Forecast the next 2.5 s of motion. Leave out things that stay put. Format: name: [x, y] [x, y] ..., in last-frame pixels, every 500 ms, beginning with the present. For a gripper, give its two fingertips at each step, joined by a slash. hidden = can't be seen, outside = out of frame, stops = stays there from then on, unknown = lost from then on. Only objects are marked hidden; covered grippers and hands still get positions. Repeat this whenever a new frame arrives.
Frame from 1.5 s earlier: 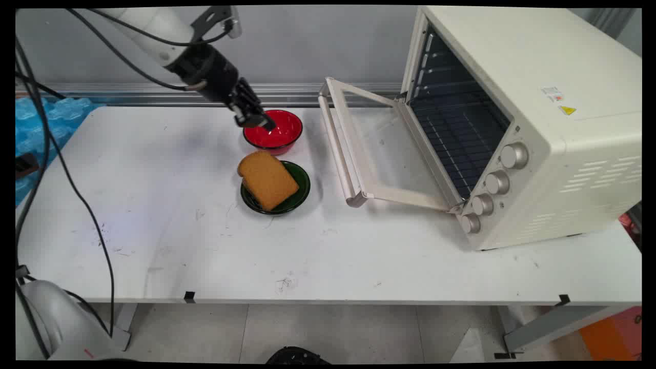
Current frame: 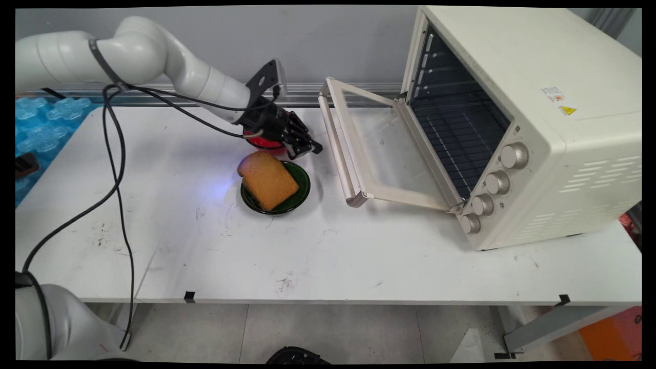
robot gripper: [317, 153]/[321, 149] [327, 155]/[330, 151] [333, 157]/[336, 153] [335, 155]/[337, 151] [336, 149]/[338, 145] [342, 141]/[344, 137]

